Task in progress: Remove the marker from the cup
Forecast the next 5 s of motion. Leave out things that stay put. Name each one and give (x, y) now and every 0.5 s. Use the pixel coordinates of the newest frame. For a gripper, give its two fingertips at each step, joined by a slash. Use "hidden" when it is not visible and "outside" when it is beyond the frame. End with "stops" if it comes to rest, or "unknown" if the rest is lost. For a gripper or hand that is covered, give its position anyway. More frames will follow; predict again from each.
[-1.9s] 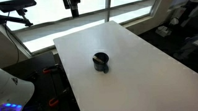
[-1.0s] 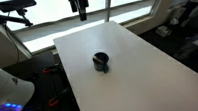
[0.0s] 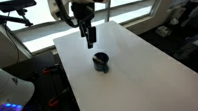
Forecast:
gripper: (91, 47)/(84, 37) (101, 53)/(91, 44) (102, 55)/(92, 45) (100, 55)/(91, 46) (100, 54)/(90, 46) (100, 59)/(90, 50) (100, 59)/(90, 51) (102, 60)/(92, 52) (102, 60)/(94, 54) stops

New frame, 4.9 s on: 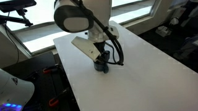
dark blue mug: (101, 63) (101, 63) (101, 63) (101, 63) (102, 63) (104, 63) stops
orange and white marker: (99, 60) (99, 60) (99, 60) (99, 60) hidden hidden hidden (103, 61) stops
gripper: (103, 61)/(93, 54) (103, 62)/(92, 54) (102, 62)/(92, 54) (100, 59)/(90, 53) (100, 60)/(92, 56) (100, 59)/(97, 58) (100, 58)/(97, 56) (103, 56)/(94, 51) (109, 54)/(98, 48) (110, 55)/(100, 49) (109, 57)/(103, 52)

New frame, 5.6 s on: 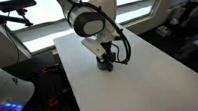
gripper: (109, 63)/(101, 57) (108, 67)/(100, 61) (109, 65)/(99, 58) (110, 58)/(100, 51) (107, 58)/(98, 52) (108, 57)/(98, 51) (107, 57)/(101, 53) (107, 60)/(100, 55) (106, 65)/(100, 60) (103, 67)/(101, 65) (103, 67)/(101, 65)

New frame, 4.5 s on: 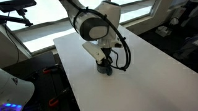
dark blue mug: (104, 65) (105, 64) (106, 61) (107, 56) (107, 55) (107, 55) (107, 55) (107, 55) hidden hidden hidden
orange and white marker: (103, 63) (103, 61) (104, 56) (105, 48) (105, 42) (111, 44) (122, 51) (127, 63) (124, 77) (123, 81) (122, 84)
gripper: (103, 67)/(101, 65) (103, 67)/(101, 65) (104, 60)/(102, 58) (104, 51)/(102, 50) (105, 45)/(103, 44) (110, 46)/(108, 45) (122, 55)/(120, 53) (126, 67)/(124, 65) (122, 79)/(120, 77) (122, 86)/(118, 81) (123, 86)/(118, 80)

